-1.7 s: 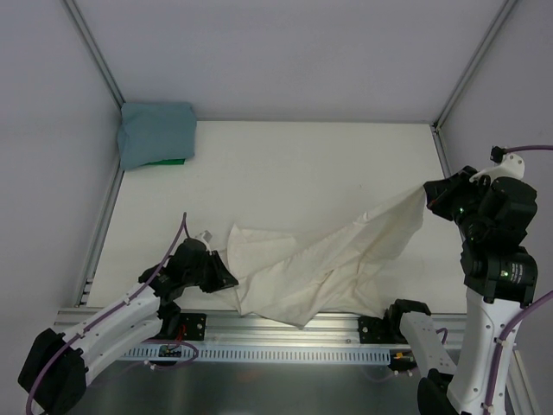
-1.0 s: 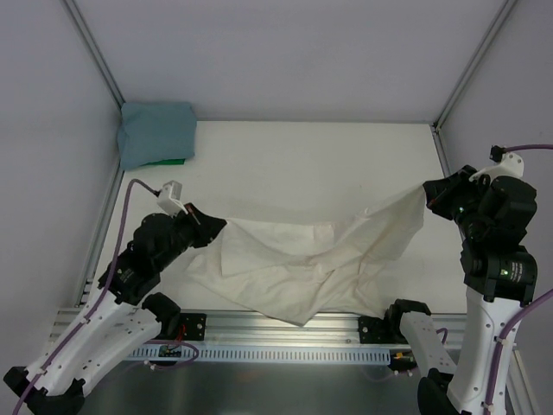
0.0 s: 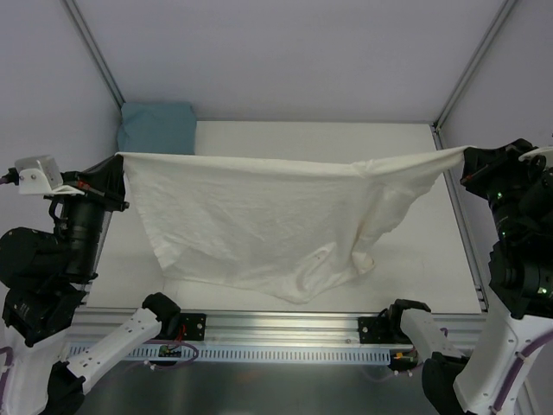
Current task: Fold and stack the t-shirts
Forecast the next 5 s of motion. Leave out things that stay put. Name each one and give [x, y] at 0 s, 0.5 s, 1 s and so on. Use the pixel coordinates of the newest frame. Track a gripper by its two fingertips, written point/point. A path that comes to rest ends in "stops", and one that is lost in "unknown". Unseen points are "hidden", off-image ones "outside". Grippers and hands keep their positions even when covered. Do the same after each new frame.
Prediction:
cream t-shirt: [272, 217] [303, 222] [310, 186] [311, 138] [321, 239] [306, 248] [299, 235] [294, 217] stops
robot's left gripper: [117, 154]/[118, 154] [156, 153]/[157, 153] [214, 110]/[215, 110] [163, 76]/[164, 76] [72, 165]/[73, 166] [136, 136]/[137, 137] [211, 150]/[212, 150] [215, 131]/[216, 131] [177, 132]/[206, 125] [192, 174]/[218, 169] [197, 197]/[221, 194]
robot's right gripper: [473, 149]/[473, 149] [456, 148]/[456, 148] [411, 97]/[411, 97] [470, 69]/[470, 69] [501, 162]/[501, 162] [478, 101]/[478, 101] [408, 135]/[408, 135] [390, 124]/[390, 124] [386, 114]/[402, 132] [361, 177]/[379, 191] [360, 188]/[375, 200]

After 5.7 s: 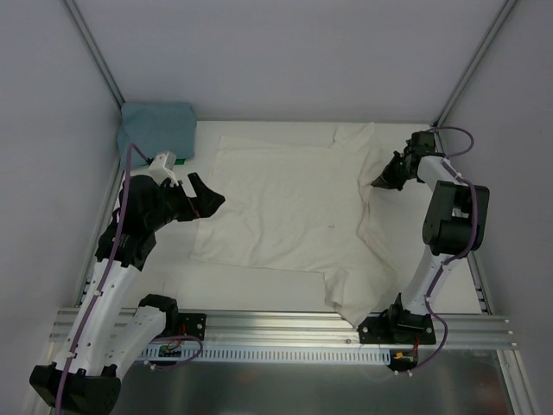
cream t-shirt: [296, 214] [337, 204] [339, 204] [340, 205] [340, 204] [332, 210] [323, 218] [318, 225] [314, 232] stops
robot's left gripper: [198, 200]/[223, 197] [198, 200]/[224, 198] [204, 209]/[229, 205] [234, 230]/[252, 219] [261, 229]/[282, 218] [246, 234]/[272, 226] [234, 254]/[261, 246] [221, 274]/[249, 268] [227, 235]/[255, 236] [226, 236]/[254, 237] [219, 233]/[248, 234]
robot's right gripper: [374, 184]/[374, 184] [427, 141]/[438, 155] [403, 170]/[422, 191] [363, 192]/[384, 209] [363, 192]/[383, 209] [368, 187]/[386, 205] [370, 188]/[388, 207] [373, 186]/[391, 205] [372, 185]/[390, 204] [352, 201]/[368, 221] [369, 213]/[386, 235]

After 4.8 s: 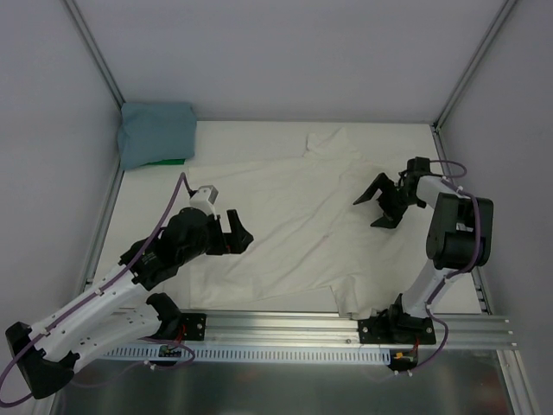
cream t-shirt: [314, 232] [321, 232] [321, 232] [321, 232] [321, 232] [320, 232] [320, 232] [324, 226] stops
robot's left gripper: [223, 236]/[251, 237] [215, 231]/[244, 232] [228, 226]/[257, 227] [243, 223]/[270, 229] [249, 224]/[275, 231] [249, 222]/[276, 230] [244, 224]/[270, 233] [242, 232]/[268, 240] [220, 186]/[249, 181] [210, 151]/[232, 145] [220, 161]/[237, 154]
robot's right gripper: [356, 204]/[372, 224] [381, 227]/[399, 249] [393, 150]/[411, 171] [373, 131]/[379, 152] [369, 119]/[371, 139] [345, 130]/[347, 142] [349, 148]/[349, 148] [382, 126]/[382, 126] [375, 139]/[375, 139] stops

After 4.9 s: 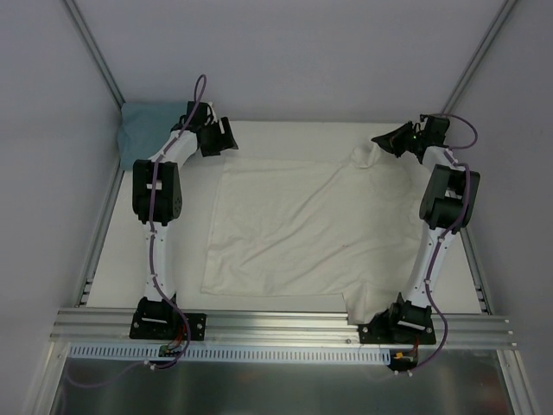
robot's left gripper: [220, 153]/[237, 147] [229, 162]/[231, 161] [229, 162]/[229, 162] [217, 134]/[218, 134] [209, 151]/[228, 147] [214, 154]/[232, 145] [226, 149]/[236, 143] [231, 157]/[231, 157] [223, 155]/[224, 155] [217, 137]/[218, 137] [215, 152]/[215, 152]
robot's right gripper: [373, 140]/[373, 140] [373, 141]/[373, 141] [373, 141]/[373, 141] [379, 132]/[379, 132] [384, 133]/[384, 133] [384, 132]/[384, 132] [384, 132]/[384, 132] [384, 132]/[384, 132] [384, 132]/[384, 132] [381, 142]/[381, 142] [378, 186]/[378, 186]

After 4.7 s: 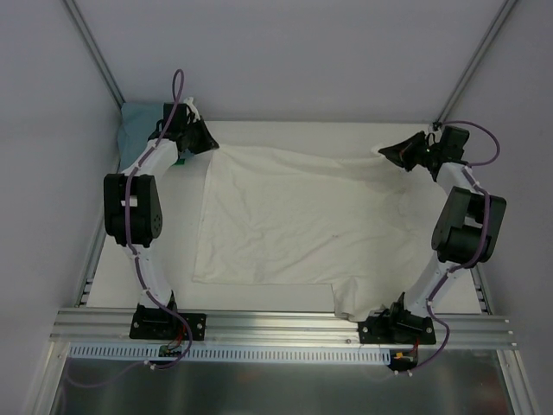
cream t-shirt: [314, 222] [316, 230] [317, 237] stops
robot's left gripper: [217, 145]/[218, 145] [215, 156]/[216, 156] [216, 178]/[217, 178] [202, 207]/[214, 202] [209, 205]/[226, 196] [230, 200]/[230, 200] [231, 201]/[232, 201] [223, 217]/[229, 215] [211, 203]/[229, 197] [213, 211]/[228, 206] [218, 207]/[219, 207]
robot's right gripper: [381, 151]/[381, 151] [372, 205]/[380, 217] [377, 199]/[389, 215] stops

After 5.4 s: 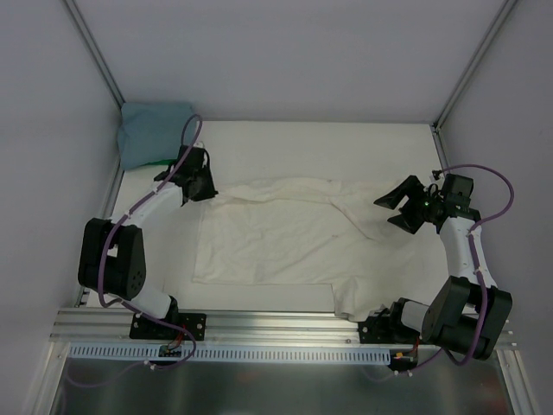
robot's left gripper: [213, 194]/[213, 194] [208, 169]/[209, 169] [209, 213]/[210, 213] [189, 218]/[219, 213] [227, 204]/[253, 205] [230, 210]/[257, 212] stops
robot's right gripper: [376, 202]/[389, 218] [376, 202]/[389, 218] [375, 202]/[388, 219] [371, 199]/[385, 218] [340, 173]/[357, 189] [339, 182]/[356, 198] [337, 184]/[354, 199] [338, 177]/[354, 192] [343, 191]/[345, 193] [344, 200]/[344, 200] [345, 211]/[345, 211]

